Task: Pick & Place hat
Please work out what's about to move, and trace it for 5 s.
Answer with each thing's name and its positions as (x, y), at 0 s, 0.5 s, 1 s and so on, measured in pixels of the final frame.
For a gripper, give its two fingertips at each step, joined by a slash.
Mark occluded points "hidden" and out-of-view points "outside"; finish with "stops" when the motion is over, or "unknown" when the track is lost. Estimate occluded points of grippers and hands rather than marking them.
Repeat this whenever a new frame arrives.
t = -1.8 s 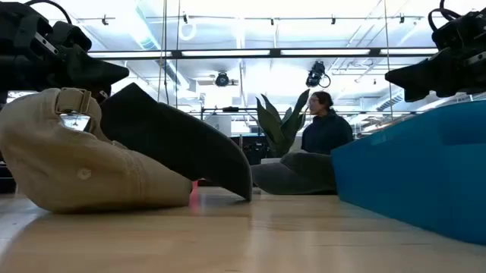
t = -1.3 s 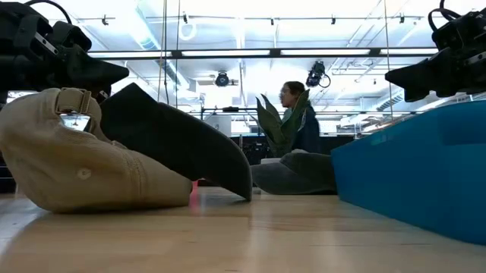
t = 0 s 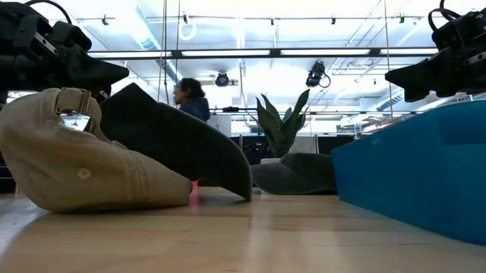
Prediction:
robot's left gripper: (128, 73)/(127, 73) (128, 73)/(127, 73) (127, 73)/(127, 73) (128, 71)/(128, 71) (124, 27)/(124, 27) (125, 3)/(125, 3) outside outside outside outside outside
robot's right gripper: (387, 77)/(385, 78) (387, 77)/(385, 78) (387, 77)/(385, 78) (387, 76)/(385, 77) (384, 44)/(382, 47) (387, 7)/(386, 10) outside outside/(390, 5) outside/(355, 12) (345, 24)/(354, 39) (362, 88)/(376, 93)

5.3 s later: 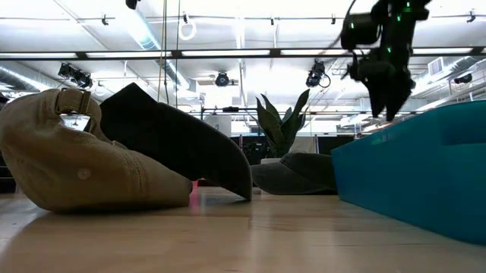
dark gray cap: hidden hidden hidden hidden hidden (376, 97) (393, 69) (409, 41) (414, 43) (421, 77) (422, 101)
robot's left gripper: outside outside (199, 5)/outside outside stops
robot's right gripper: (377, 120)/(391, 123) (386, 155)/(404, 157) (387, 181)/(402, 180) (400, 190)/(406, 189) (397, 135)/(397, 136) (377, 70)/(378, 70) (385, 40)/(385, 41) (399, 18)/(398, 20) (406, 24)/(403, 25) (424, 38)/(422, 39) (437, 71)/(434, 72)

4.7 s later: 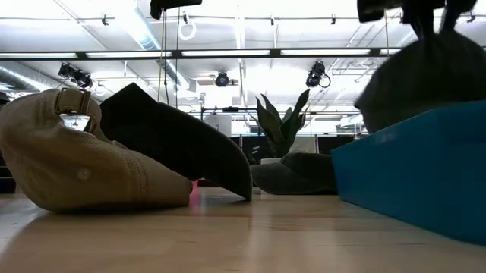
dark gray cap: (427, 95) (419, 105) (425, 127) (418, 146) (403, 151) (390, 150) (390, 155) (390, 159) stops
blue plastic bin: (421, 171) (422, 171) (422, 171) (422, 171) (419, 171) (410, 173) stops
robot's left gripper: (201, 0)/outside (201, 0)/outside (201, 0)/outside (201, 0)/outside (200, 2)/outside (200, 2)/outside (200, 3)/outside (200, 3)/outside (190, 27)/(197, 8) (118, 79)/(141, 64) (110, 100)/(142, 88)
robot's right gripper: (441, 60)/(439, 61) (427, 71)/(425, 72) (431, 105)/(429, 105) (406, 127)/(404, 127) (390, 130)/(387, 130) (389, 116)/(369, 113) (404, 106)/(364, 103) (365, 74)/(363, 76) (353, 61)/(354, 63) (341, 54)/(343, 63) (333, 44)/(334, 57)

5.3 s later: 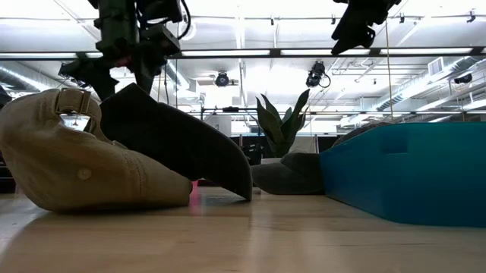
black cap: (172, 142) (172, 142) (172, 142) (184, 141) (196, 109) (212, 68) (240, 32) (252, 55) (266, 61) stops
robot's left gripper: (114, 112)/(146, 101) (105, 156)/(140, 141) (94, 178)/(130, 161) (127, 164)/(147, 149) (180, 97)/(180, 96) (209, 3)/(209, 3) outside (240, 11)/(240, 11) (252, 13)/(252, 13) stops
robot's right gripper: (334, 40)/(333, 54) (332, 38)/(331, 52) (325, 28)/(324, 44) (316, 31)/(316, 47) (313, 32)/(314, 48) (312, 32)/(313, 47) (306, 15)/(308, 35) outside outside/(272, 25) (251, 7)/(264, 34) (254, 18)/(261, 31)

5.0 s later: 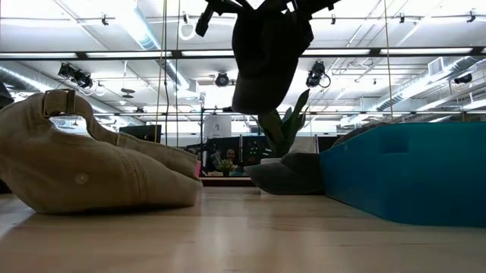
black cap: (268, 60) (264, 52) (285, 54) (328, 48) (358, 32) (373, 37) (393, 70) (399, 93) (401, 117) (400, 129) (396, 132)
robot's left gripper: (253, 11)/(254, 11) (252, 1)/outside outside outside stops
robot's right gripper: (254, 18)/(261, 31) (259, 24)/(259, 25) (271, 21)/(271, 22) outside outside outside outside (378, 31)/(378, 32) (371, 80)/(371, 81) (380, 109)/(380, 110) (372, 100)/(372, 101)

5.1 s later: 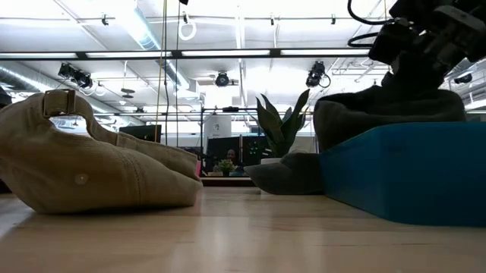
black cap: (395, 132) (395, 136) (395, 141) stops
robot's left gripper: outside outside outside outside outside (222, 3)/outside (207, 12)/outside (170, 34)/outside (105, 60)/(138, 28) (84, 93)/(113, 74) (72, 129)/(98, 115)
robot's right gripper: (375, 104)/(375, 105) (380, 120)/(379, 120) (382, 119)/(382, 119) (389, 117)/(383, 126) (388, 75)/(379, 88) (362, 69)/(365, 80) (354, 66)/(357, 76) (352, 63)/(353, 73) (353, 59)/(352, 70) (351, 58)/(350, 68) (350, 57)/(349, 68)

